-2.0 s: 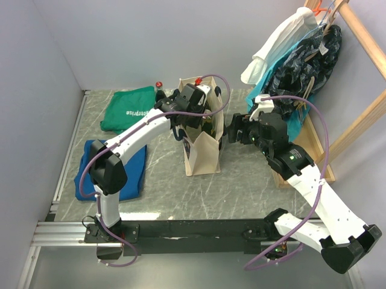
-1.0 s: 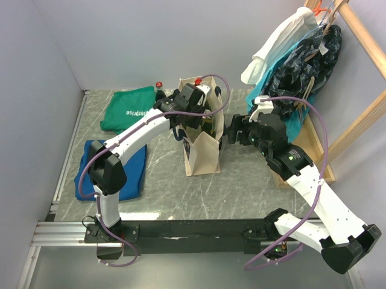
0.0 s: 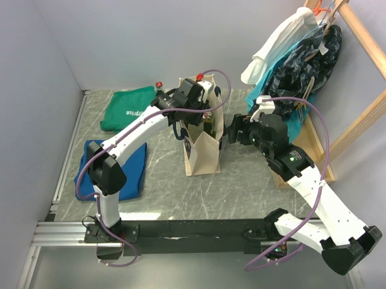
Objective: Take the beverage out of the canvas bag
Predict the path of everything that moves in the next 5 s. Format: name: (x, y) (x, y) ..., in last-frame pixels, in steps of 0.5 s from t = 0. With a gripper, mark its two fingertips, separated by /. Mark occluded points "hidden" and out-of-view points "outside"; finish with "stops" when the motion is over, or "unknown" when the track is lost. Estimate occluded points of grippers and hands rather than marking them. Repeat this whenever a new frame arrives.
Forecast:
clear water bottle with blue cap: (195, 127) (195, 125) (194, 123) (193, 121) (192, 117) (191, 114) (189, 109) (184, 106) (175, 107) (166, 109) (157, 112)
robot's left gripper: (195, 118)/(201, 121) (194, 113)/(200, 116) (193, 112)/(200, 115) (194, 107)/(200, 110) (189, 98)/(196, 101) (185, 91)/(192, 94) (181, 87)/(189, 90) (174, 83)/(182, 86) (166, 82)/(174, 84) (155, 84)/(163, 86) (145, 88)/(153, 89)

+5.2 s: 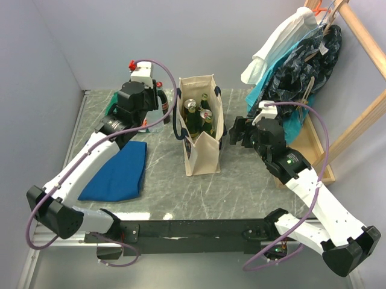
clear water bottle with blue cap: (154, 113) (160, 112) (165, 111) (169, 111) (170, 111) stops
robot's left gripper: (148, 91)/(156, 92) (155, 95)/(162, 95) (166, 96)/(172, 97) (169, 95)/(175, 97) (168, 96)/(174, 97) (169, 96)/(175, 97) (171, 96)/(177, 98) (168, 90)/(183, 93) (160, 84)/(181, 88) (160, 75)/(182, 79) (189, 84)/(206, 95)
robot's right gripper: (231, 130)/(253, 131) (232, 130)/(254, 131) (234, 129)/(256, 130) (235, 129)/(257, 130) (235, 129)/(257, 130) (234, 130)/(256, 131) (235, 130)/(257, 131) (235, 129)/(257, 130) (235, 129)/(257, 130) (230, 130)/(252, 130) (221, 129)/(240, 128)

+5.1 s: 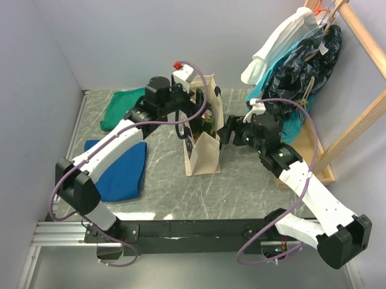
robot's left gripper: (195, 94)/(210, 105) (201, 106)/(215, 116) (209, 117)/(219, 126) (209, 126)/(209, 127) (203, 129)/(205, 130) (201, 133)/(202, 134) (202, 132)/(203, 133) (204, 139)/(205, 140) (204, 145)/(205, 146) (202, 143)/(204, 146) (195, 114)/(210, 124)
robot's right gripper: (218, 131)/(235, 130) (220, 134)/(225, 134) (219, 140)/(224, 139) (218, 141)/(228, 139) (220, 141)/(230, 139) (222, 134)/(236, 131) (218, 131)/(232, 129) (215, 133)/(229, 132) (216, 139)/(230, 137) (217, 146)/(231, 143) (218, 147)/(231, 144)

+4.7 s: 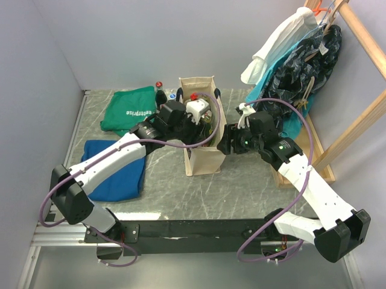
robot's left gripper: (196, 133)/(205, 140) (198, 105)/(215, 115) (198, 111)/(215, 121) (201, 109)/(218, 118) (202, 112)/(217, 120) (202, 116)/(217, 124) (203, 118)/(215, 123) (205, 118)/(213, 122) stops

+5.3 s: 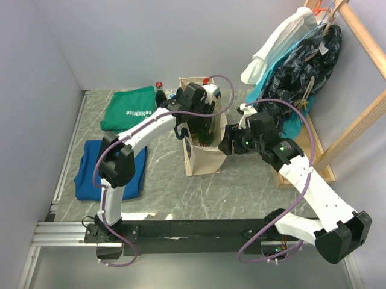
green glass bottle: (207, 130) (207, 126) (206, 122) (199, 116) (190, 113) (177, 111) (155, 111) (152, 113) (156, 115) (159, 119) (160, 122)
robot's left gripper: (206, 120)/(211, 123) (207, 117)/(212, 119) (206, 109)/(211, 112) (198, 97)/(204, 100) (189, 92)/(195, 95) (174, 89)/(181, 92) (147, 90)/(154, 90) (146, 99)/(153, 99) (151, 101)/(158, 101) (155, 105)/(161, 105) (156, 107)/(162, 107)

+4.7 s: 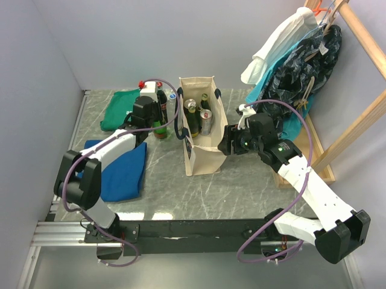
robot's left gripper: (155, 107)/(161, 108) (156, 107)/(162, 107) (157, 106)/(162, 106) (157, 105)/(163, 105) (157, 105)/(163, 105) (156, 105)/(162, 105) (152, 100)/(164, 100) (147, 95)/(166, 95) (153, 83)/(174, 85) (175, 84)/(192, 90) (192, 95)/(208, 101)

